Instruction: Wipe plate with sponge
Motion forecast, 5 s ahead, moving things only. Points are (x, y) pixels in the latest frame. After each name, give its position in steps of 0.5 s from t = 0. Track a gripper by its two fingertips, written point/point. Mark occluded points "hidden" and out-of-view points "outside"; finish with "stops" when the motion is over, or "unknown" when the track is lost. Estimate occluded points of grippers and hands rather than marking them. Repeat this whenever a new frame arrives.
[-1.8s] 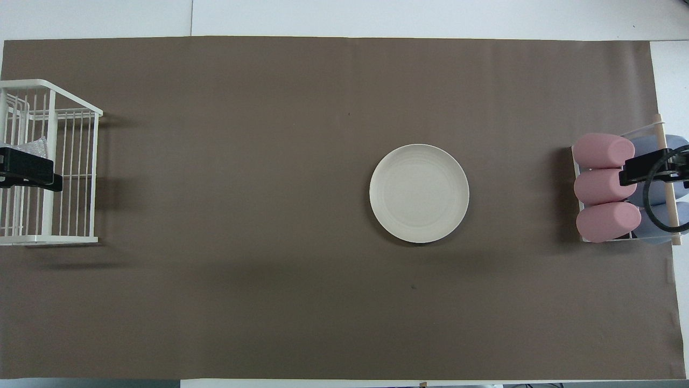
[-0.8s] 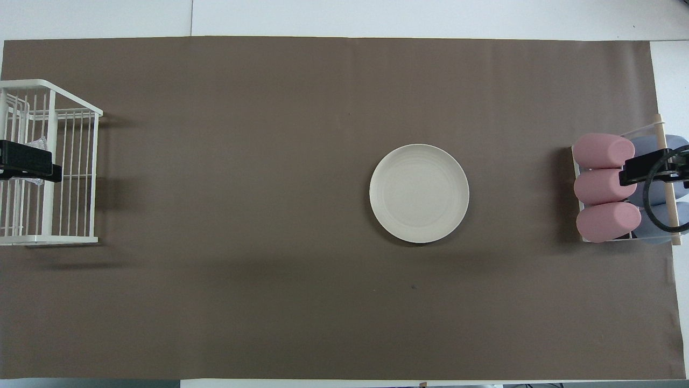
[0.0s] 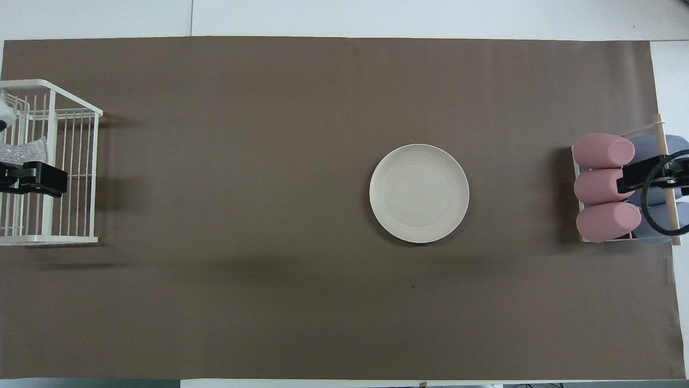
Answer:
robot's left gripper: (53, 190)/outside (63, 194)/outside (82, 176)/(22, 161) (67, 165)/(12, 147) (56, 161)/outside (50, 159)/(1, 149) (47, 160)/(11, 154) (34, 157)/(26, 156) (32, 157)/(29, 156) (5, 135)/(2, 134) (60, 139)/(57, 139)
robot's right gripper: (682, 187)/(622, 186) (655, 187)/(597, 188) (656, 188)/(598, 189) (657, 212)/(597, 207) (653, 224)/(594, 198) (560, 233)/(528, 181) (456, 230)/(446, 170) (363, 270)/(357, 212) (342, 249)/(337, 197) (346, 254)/(342, 202) (348, 256)/(343, 204)

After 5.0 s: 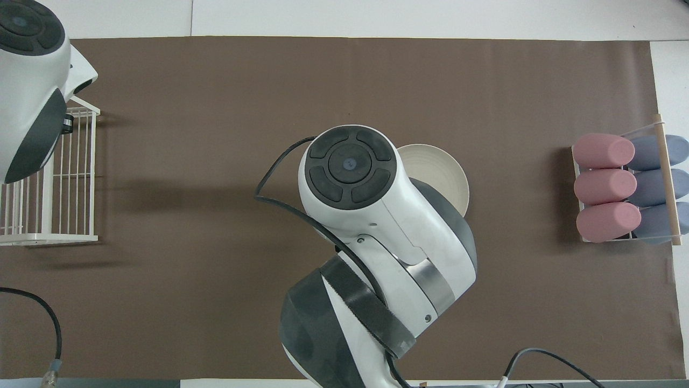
silver mesh sponge: hidden (130, 145) (164, 153) (203, 184) (224, 204) (274, 217) (288, 221) (288, 221) (286, 222) (285, 222) (305, 212)
robot's left gripper: (63, 139)/(60, 139) (105, 136)/(103, 137) (156, 138)/(155, 139) (182, 175)/(182, 177) (208, 202)/(208, 203) (253, 211)/(253, 212) (265, 213)/(265, 214) (264, 213)/(264, 213) (265, 213)/(265, 214) stops
robot's right gripper: (348, 256)/(343, 204) (354, 251)/(350, 200) (353, 252)/(349, 200) (347, 244)/(343, 193) (332, 227)/(329, 176) (329, 229)/(318, 177) (312, 247)/(301, 195) (306, 246)/(296, 195) (301, 237)/(296, 208) (299, 226)/(298, 218) (303, 222)/(302, 217)

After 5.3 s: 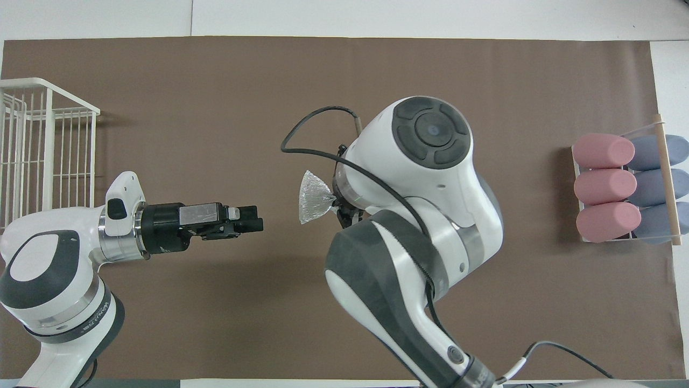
silver mesh sponge: (328, 198) (421, 170) (426, 178) (434, 192) (430, 186) (409, 182) (387, 183) (403, 184) (432, 189) (431, 190) (394, 188)
robot's left gripper: (254, 211)/(260, 222) (254, 218)/(253, 227) (239, 210)/(220, 220) (207, 212)/(170, 218) (143, 222)/(89, 222) (94, 212)/(29, 211) (89, 184)/(27, 186) (86, 171)/(26, 175) (87, 171)/(28, 175) (89, 168)/(33, 177) (89, 168)/(33, 177)
robot's right gripper: (342, 202)/(341, 197) (430, 172)/(430, 167) (434, 189)/(434, 184) (442, 201)/(442, 197) (440, 191)/(440, 187) (416, 189)/(417, 185) (393, 189)/(394, 185) (421, 186)/(421, 183) (446, 195)/(446, 191) (433, 189)/(433, 185) (396, 193)/(397, 189)

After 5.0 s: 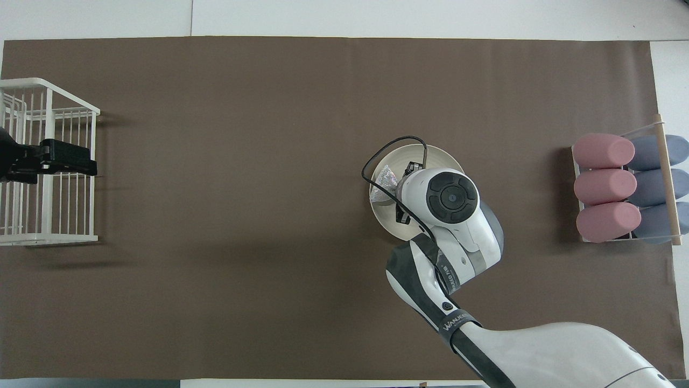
silver mesh sponge: (392, 188) (381, 186) (385, 188) (368, 197) (316, 214) (289, 212) (288, 203) (287, 194) stops
robot's left gripper: (89, 168)/(33, 177) (89, 168)/(33, 177) (94, 167)/(40, 177) (114, 153)/(84, 175) (161, 162)/(151, 180) (192, 186)/(194, 197) (232, 192)/(235, 201) (262, 188)/(258, 196) (277, 188)/(272, 193) stops
robot's right gripper: (394, 193)/(395, 189) (389, 194)/(390, 190) (408, 198)/(409, 194) (375, 206)/(376, 201) (334, 225)/(334, 220) (305, 216)/(306, 210) (299, 200)/(299, 195) stops

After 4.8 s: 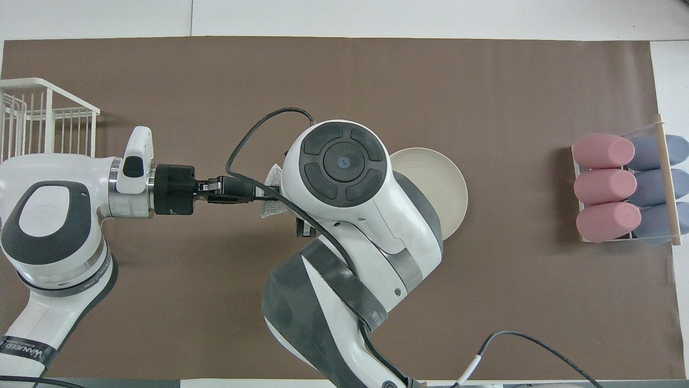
silver mesh sponge: (287, 194) (288, 194) (282, 199) (253, 198) (209, 193) (184, 195) hidden hidden hidden hidden hidden
robot's left gripper: (276, 191)/(275, 191) (274, 192)/(274, 193) (268, 193)/(268, 194) (239, 188)/(238, 188) (190, 187)/(188, 187) (103, 196)/(100, 196) (3, 184)/outside outside outside outside (28, 159)/(25, 158)
robot's right gripper: (303, 201)/(304, 196) (304, 203)/(304, 196) (341, 224)/(342, 187) (442, 207)/(436, 161) (577, 185)/(551, 144) (650, 176)/(604, 148) (638, 174)/(586, 160) (653, 177)/(599, 170) (679, 178)/(623, 172) outside/(637, 173) outside/(636, 178)

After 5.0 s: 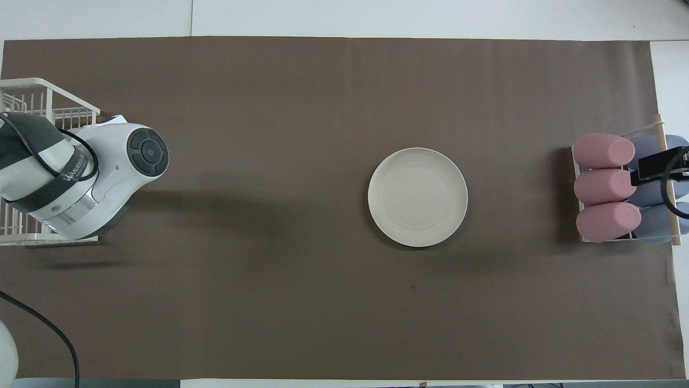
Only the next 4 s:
robot's left gripper: (27, 158)/(24, 158) (36, 160)/(21, 157) (58, 163)/(3, 152) (74, 156)/(15, 153) (90, 134)/(29, 144) (74, 141)/(13, 160) (69, 176)/(7, 189) (72, 185)/(13, 196) (71, 187)/(12, 197)
robot's right gripper: outside/(636, 178) (685, 179)/(623, 176) stops

